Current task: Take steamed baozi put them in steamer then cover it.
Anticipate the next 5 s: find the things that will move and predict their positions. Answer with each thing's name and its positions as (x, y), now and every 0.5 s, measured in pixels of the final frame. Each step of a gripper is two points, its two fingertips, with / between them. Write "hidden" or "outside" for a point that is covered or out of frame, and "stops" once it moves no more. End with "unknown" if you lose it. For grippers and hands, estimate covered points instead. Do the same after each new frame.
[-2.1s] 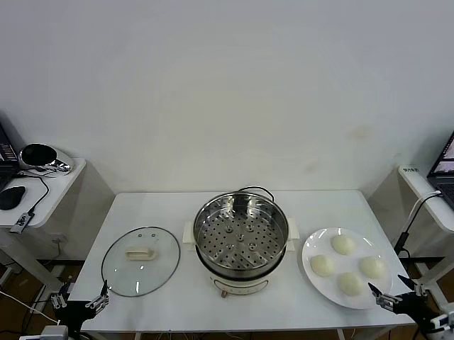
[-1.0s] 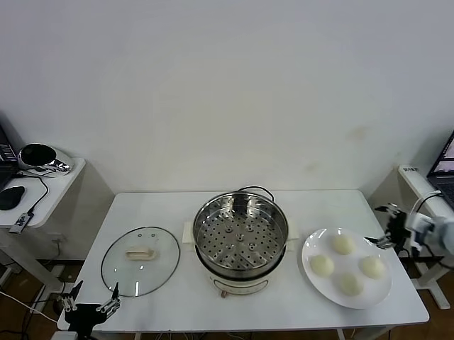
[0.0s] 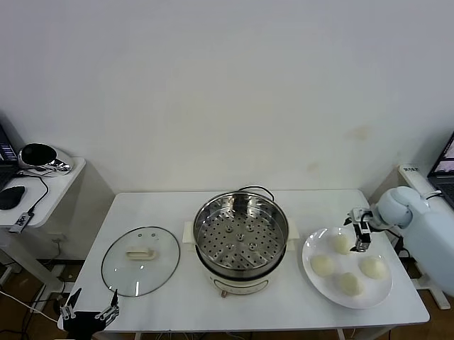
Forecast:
white baozi: (343, 244) (343, 244) (343, 244) (344, 242) (343, 230) (317, 195) (271, 181) (247, 191) (244, 203) (241, 211) (239, 214)
robot's left gripper: (82, 286)/(118, 287) (82, 287)/(118, 287) (83, 289)/(119, 289) (85, 289)/(120, 289) (88, 286)/(123, 287) (88, 280)/(123, 281) (86, 282)/(121, 283) (87, 286)/(122, 286) (87, 288)/(121, 288) (88, 293)/(122, 292) (89, 294)/(123, 293)
robot's right gripper: (345, 226)/(350, 250) (344, 230)/(348, 253) (344, 234)/(346, 251) (347, 232)/(349, 248) (346, 215)/(347, 232) (301, 175)/(304, 192) (252, 171)/(265, 186) (238, 190)/(256, 198) (236, 203)/(254, 207) (233, 209)/(251, 213) (227, 210)/(249, 216)

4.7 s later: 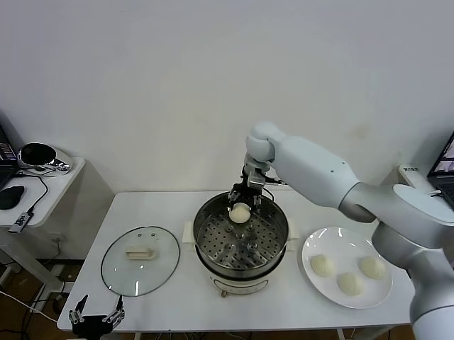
white baozi: (322, 265) (322, 265) (322, 265) (322, 265) (322, 265) (322, 265) (322, 265) (322, 265) (322, 265) (317, 252) (308, 231)
robot's left gripper: (89, 293)/(123, 292) (90, 293)/(124, 293) (95, 286)/(128, 287) (101, 280)/(134, 282) (102, 283)/(135, 285) (101, 285)/(134, 287) (101, 288)/(134, 289) (103, 290)/(136, 292) (103, 290)/(135, 291) (105, 290)/(137, 291) (106, 283)/(139, 285)
robot's right gripper: (231, 211)/(249, 215) (224, 206)/(249, 214) (251, 176)/(271, 196) (316, 191)/(325, 217) (332, 223)/(338, 249) (330, 240)/(336, 266) (324, 249)/(330, 274) (322, 253)/(327, 278) (324, 255)/(328, 277) (324, 255)/(327, 273) (332, 234)/(335, 253)

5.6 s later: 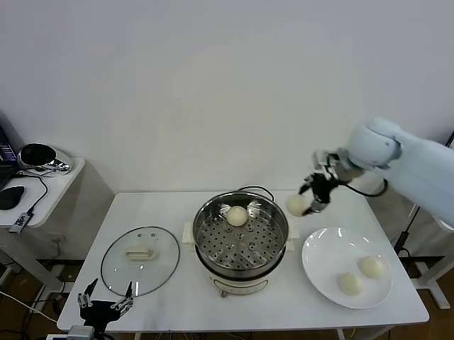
white baozi: (298, 205) (260, 214) (229, 230) (216, 238) stops
robot's left gripper: (98, 276)/(132, 279) (94, 273)/(129, 276) (93, 270)/(128, 272) (96, 271)/(131, 272) (97, 273)/(132, 275) (100, 275)/(134, 278) (104, 277)/(137, 280) (105, 282)/(137, 285) (104, 287)/(137, 290) stops
robot's right gripper: (287, 193)/(291, 211) (240, 207)/(244, 225) (219, 225)/(223, 243) (216, 224)/(221, 248) (249, 201)/(257, 227) (314, 212)/(325, 240) (339, 245)/(351, 273) (349, 263)/(361, 290) (351, 271)/(362, 298) (348, 270)/(358, 297) (346, 272)/(354, 295)

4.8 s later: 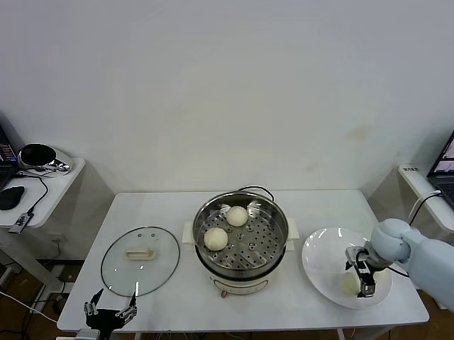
white baozi: (350, 283) (351, 282) (346, 250) (292, 196) (243, 207) (243, 230) (244, 251) (242, 258) stops
robot's left gripper: (104, 287)/(136, 290) (104, 287)/(136, 290) (107, 283)/(139, 285) (104, 281)/(137, 282) (102, 274)/(136, 275) (101, 274)/(135, 274) (101, 272)/(136, 272) (101, 273)/(136, 272) (102, 273)/(136, 272) (109, 270)/(142, 271) (111, 272)/(144, 274)
robot's right gripper: (347, 270)/(357, 297) (347, 271)/(354, 291) (337, 231)/(343, 251) (275, 186)/(284, 205) (229, 206)/(249, 218) (229, 231)/(251, 233) (233, 257)/(255, 255) (229, 260)/(255, 257) (229, 217)/(258, 223) (287, 177)/(303, 203) (337, 204)/(344, 230)

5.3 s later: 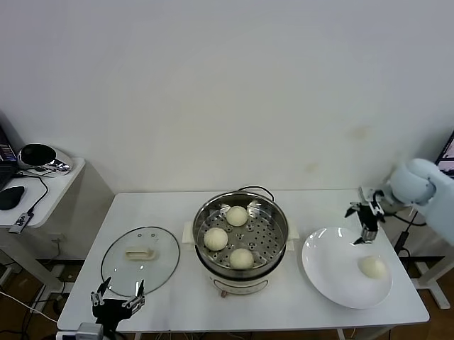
white baozi: (372, 266) (372, 266) (372, 266) (372, 265) (372, 263) (366, 249) (322, 208) (271, 205) (261, 219) (262, 228) (262, 232)
robot's left gripper: (112, 276)/(144, 278) (114, 277)/(146, 280) (113, 279)/(146, 282) (114, 280)/(146, 283) (115, 280)/(147, 284) (115, 277)/(147, 280) (106, 269)/(139, 271) (103, 263)/(137, 266) (103, 264)/(137, 265) (105, 265)/(139, 266) (106, 265)/(140, 267)
robot's right gripper: (349, 221)/(356, 246) (364, 239)/(372, 264) (368, 252)/(377, 277) (367, 254)/(376, 279) (369, 256)/(375, 274) (364, 242)/(368, 258) (313, 199)/(317, 216) (263, 197)/(268, 214) (261, 214)/(266, 230) (262, 223)/(266, 239) (263, 218)/(269, 242)

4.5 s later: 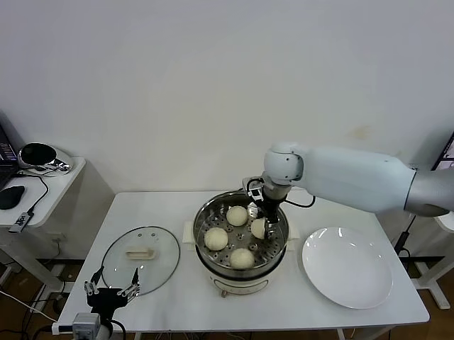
robot's left gripper: (105, 265)/(139, 266) (106, 265)/(140, 267) (113, 263)/(146, 265) (125, 257)/(157, 258) (121, 250)/(154, 251) (110, 242)/(144, 245) (115, 235)/(137, 249) (125, 237)/(134, 255) (126, 237)/(134, 255) (129, 234)/(137, 252) (132, 228)/(140, 245)
robot's right gripper: (262, 223)/(266, 239) (263, 218)/(269, 242) (275, 185)/(276, 211) (306, 157)/(295, 182) (358, 136)/(333, 151) (386, 202)/(360, 201) (388, 233)/(362, 228) (386, 241)/(360, 235) (384, 244)/(358, 239) (384, 246)/(358, 240) (384, 248)/(358, 242)

